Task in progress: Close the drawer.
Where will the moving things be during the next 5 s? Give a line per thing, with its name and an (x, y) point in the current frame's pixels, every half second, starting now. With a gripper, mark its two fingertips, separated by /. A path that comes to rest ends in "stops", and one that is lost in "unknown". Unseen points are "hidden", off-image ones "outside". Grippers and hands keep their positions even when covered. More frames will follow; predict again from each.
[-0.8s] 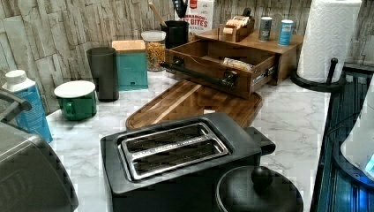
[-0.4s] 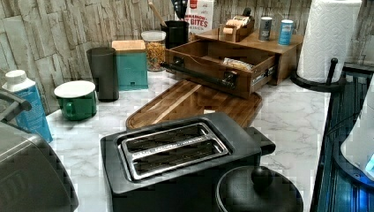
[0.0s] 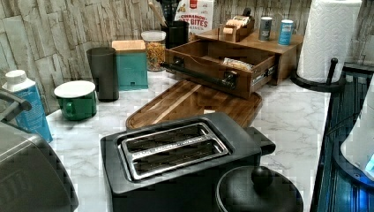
wooden drawer with black handle: (220, 66) (220, 66) (220, 66) (220, 66) (220, 66) (220, 66) (220, 66) (225, 63) (231, 60) (235, 58) (239, 57)
black robot gripper: (168, 23)/(171, 23) (170, 37)/(173, 38) (171, 51)/(175, 52) (173, 66)/(177, 67) (174, 78)/(178, 79) (182, 92)/(186, 93) (187, 95)/(191, 96) (192, 87)/(195, 88) (196, 79)/(200, 80) (204, 73)/(207, 74) (213, 69)/(216, 70)

